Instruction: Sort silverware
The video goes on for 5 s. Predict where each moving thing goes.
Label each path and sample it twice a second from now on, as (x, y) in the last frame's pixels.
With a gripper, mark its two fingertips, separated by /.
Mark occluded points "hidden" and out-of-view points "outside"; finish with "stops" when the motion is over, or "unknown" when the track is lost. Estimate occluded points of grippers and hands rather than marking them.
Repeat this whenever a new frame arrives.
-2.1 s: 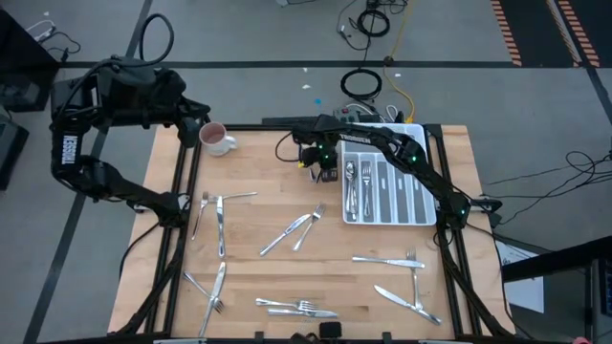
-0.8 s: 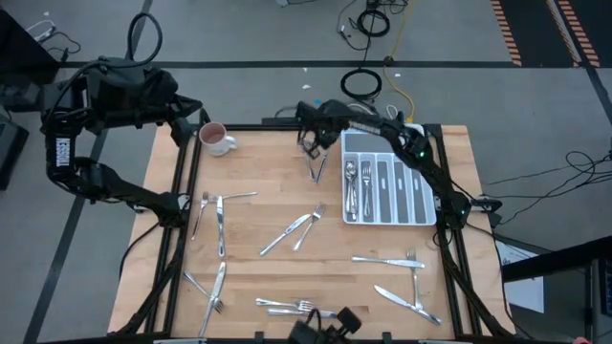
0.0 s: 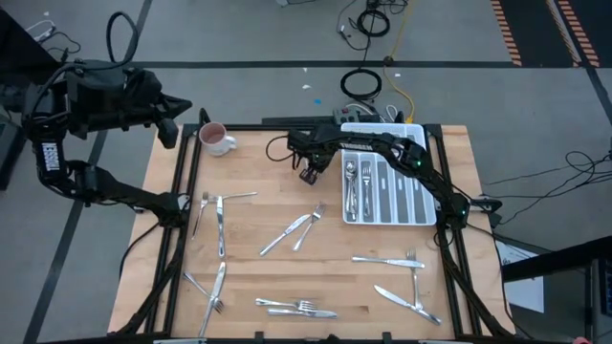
silver table knife: (318, 161) (308, 182) (297, 202) (292, 211) (291, 212) (290, 213) (290, 210) (292, 202) stops
robot's left gripper: (191, 104)/(192, 105) (192, 104)/(192, 105) (197, 106)/(197, 107) (200, 111)/(200, 112) (192, 111)/(192, 112) (191, 111)/(191, 111) (189, 111)/(190, 111) (189, 111)/(190, 111) (189, 111)/(190, 111) (189, 110)/(190, 111) (194, 117)/(195, 118)
robot's right gripper: (319, 169)/(319, 169) (299, 203)/(299, 203) (291, 203)/(291, 203) (295, 202)/(287, 196) (293, 217)/(286, 212) (294, 219)/(292, 218) (286, 210)/(286, 210) (287, 191)/(286, 191) (295, 211)/(290, 203) (289, 204)/(282, 196) (290, 203)/(284, 196)

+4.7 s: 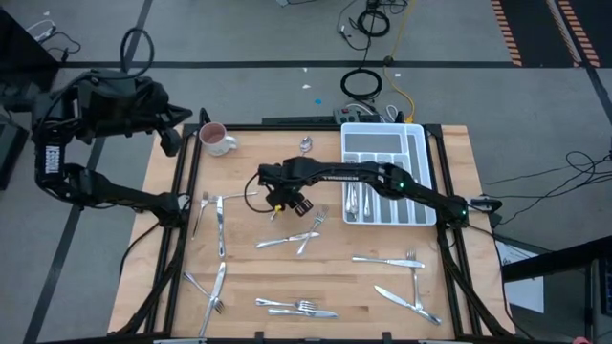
silver table knife: (291, 199) (291, 200) (291, 201) (291, 202) (290, 202) (289, 201) (288, 200) (290, 201) (292, 205) (301, 205) (336, 196)
robot's left gripper: (191, 113)/(192, 114) (195, 118)/(195, 118) (189, 117)/(190, 117) (185, 116)/(186, 117) (185, 116)/(185, 117) (181, 114)/(181, 115) stops
robot's right gripper: (287, 201)/(281, 193) (291, 204)/(290, 201) (292, 204)/(292, 204) (286, 197)/(286, 197) (289, 199)/(288, 196) (288, 208)/(280, 199) (289, 206)/(285, 201) (292, 208)/(292, 208) (291, 210)/(291, 210) (302, 203)/(301, 203) (327, 192)/(327, 192)

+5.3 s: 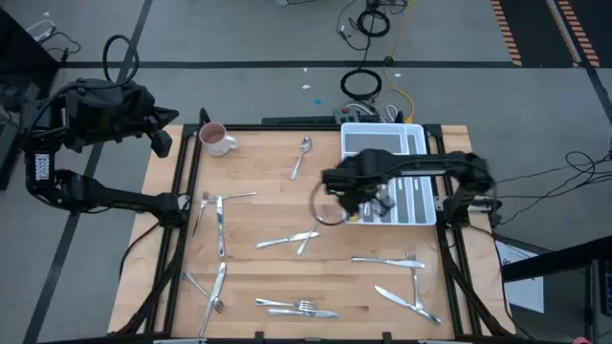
silver table knife: (366, 189) (395, 184) (394, 182) (391, 185) (387, 187) (382, 190) stops
robot's right gripper: (362, 191)/(362, 191) (399, 185)/(399, 185) (389, 186)/(389, 186) (392, 191)/(392, 191) (384, 195)/(384, 195) (382, 198)/(380, 198) (369, 180)/(367, 175) (374, 241)/(373, 230) (368, 267)/(370, 254) stops

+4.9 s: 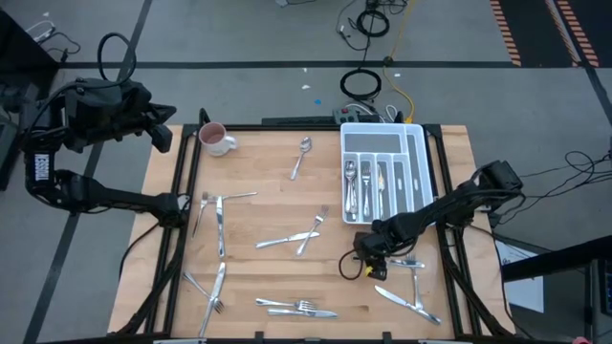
silver table knife: (388, 262) (387, 261) (385, 261) (378, 238) (379, 205) (387, 178) (388, 183) (387, 190) stops
robot's right gripper: (369, 267)/(371, 254) (373, 258)/(373, 257) (366, 260)/(366, 260) (353, 256)/(353, 256) (370, 215)/(370, 215) (382, 188)/(382, 188) (394, 194)/(394, 194) (388, 204)/(388, 204) (387, 207)/(387, 207) (385, 212)/(381, 211) (376, 197)/(373, 195)

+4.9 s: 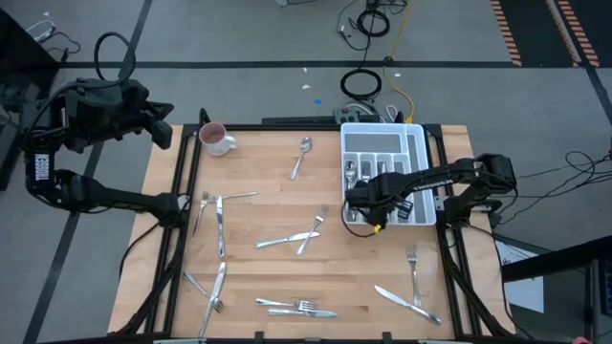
silver table knife: (220, 226) (220, 226) (220, 226) (220, 226) (220, 226) (223, 225) (230, 225) (277, 202) (325, 179) stops
silver table knife: (288, 239) (288, 239) (288, 239) (288, 239) (288, 239) (288, 239) (288, 239) (300, 237) (305, 236) stops
robot's left gripper: (173, 107)/(174, 107) (173, 107)/(174, 107) (205, 158)/(205, 158) (208, 209)/(208, 209) (209, 233)/(209, 233) (215, 242)/(215, 242) (235, 239)/(235, 239) (268, 217)/(268, 217) (281, 212)/(281, 212) (267, 197)/(267, 197) (259, 192)/(259, 192)
robot's right gripper: (382, 203)/(378, 201) (302, 177)/(302, 172) (311, 168)/(311, 165) (330, 173)/(330, 172) (332, 174)/(332, 174) (337, 178)/(337, 178) (342, 182)/(342, 182) (337, 181)/(337, 181) (336, 173)/(337, 168) (322, 169)/(329, 161) (322, 177)/(330, 170)

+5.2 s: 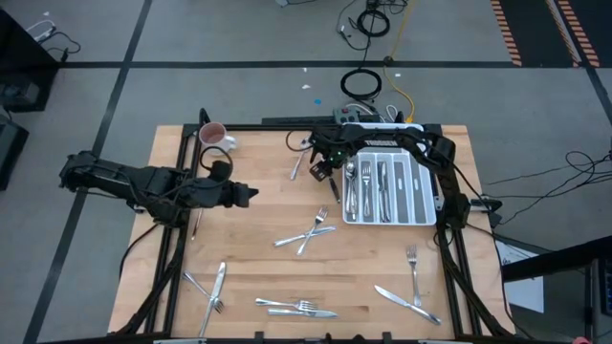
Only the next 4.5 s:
silver table knife: (329, 179) (329, 176) (329, 176) (322, 185) (318, 190) (318, 190) (316, 187) (310, 178) (304, 170) (318, 156)
robot's left gripper: (258, 192)/(258, 192) (258, 191)/(258, 191) (257, 189)/(258, 189) (256, 189)/(257, 189) (256, 186)/(256, 186) (256, 189)/(257, 189) (254, 191)/(254, 191) (205, 195)/(206, 195) (195, 199)/(196, 199) (201, 208)/(201, 208)
robot's right gripper: (325, 172)/(332, 167) (326, 179)/(332, 175) (328, 177)/(328, 177) (305, 167)/(305, 167) (310, 186)/(313, 177) (308, 186)/(313, 178) (315, 194)/(316, 193) (310, 189)/(310, 189) (303, 172)/(303, 172) (326, 157)/(326, 157)

